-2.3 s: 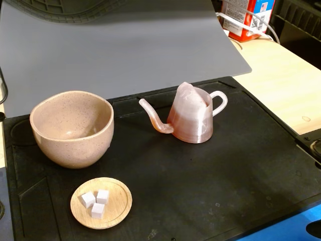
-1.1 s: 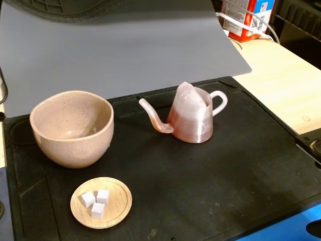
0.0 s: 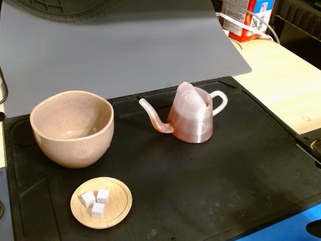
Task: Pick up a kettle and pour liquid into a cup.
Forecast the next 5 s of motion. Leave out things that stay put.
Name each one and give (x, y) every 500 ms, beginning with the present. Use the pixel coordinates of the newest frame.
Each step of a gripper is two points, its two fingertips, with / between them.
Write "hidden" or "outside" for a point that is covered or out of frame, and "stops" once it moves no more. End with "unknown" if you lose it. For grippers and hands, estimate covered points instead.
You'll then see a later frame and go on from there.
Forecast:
translucent pink kettle: (188, 114) (188, 114) (188, 114) (188, 114) (188, 114) (188, 114) (188, 114) (188, 113) (185, 109) (172, 89) (161, 72)
gripper: outside (294, 163)/(294, 163) (273, 128)/(262, 131) (248, 106)/(238, 112) (227, 100)/(213, 109) (220, 96)/(206, 104) (216, 92)/(203, 99) (219, 86)/(206, 93) (220, 86)/(219, 87) (219, 59)/(217, 60) (200, 47)/(199, 48)

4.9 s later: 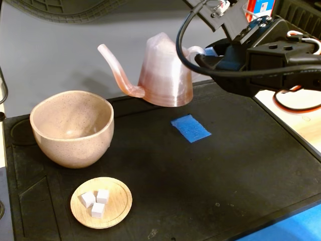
translucent pink kettle: (161, 72) (161, 72) (161, 73) (158, 73) (150, 75) (143, 73) (141, 71) (140, 71) (137, 69) (149, 71) (188, 82)
gripper: (200, 47)/(199, 48) (200, 37)/(198, 38) (195, 34)/(194, 35) (188, 29)/(186, 31) (171, 28)/(169, 30) (165, 23)/(164, 25) (159, 18)/(158, 20) (159, 17)/(158, 20) (159, 17)/(158, 20) (169, 18)/(168, 20) (224, 51)/(222, 52)

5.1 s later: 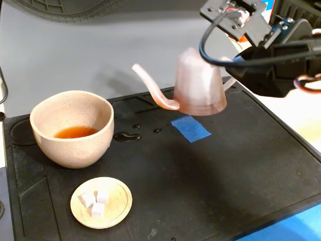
translucent pink kettle: (196, 84) (187, 104) (183, 110) (183, 110) (184, 111) (185, 113) stops
gripper: (229, 58)/(228, 59) (218, 76)/(217, 77) (214, 83)/(212, 85) (215, 83)/(214, 84) (216, 82)/(215, 83) (215, 82)/(209, 90) (216, 84)/(209, 92) (211, 93)/(204, 101) (233, 112)/(225, 119) (259, 96)/(259, 96) (286, 96)/(286, 96)

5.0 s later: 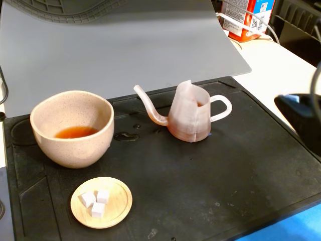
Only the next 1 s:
gripper: (286, 96)/(286, 96) (306, 177)/(306, 177) outside

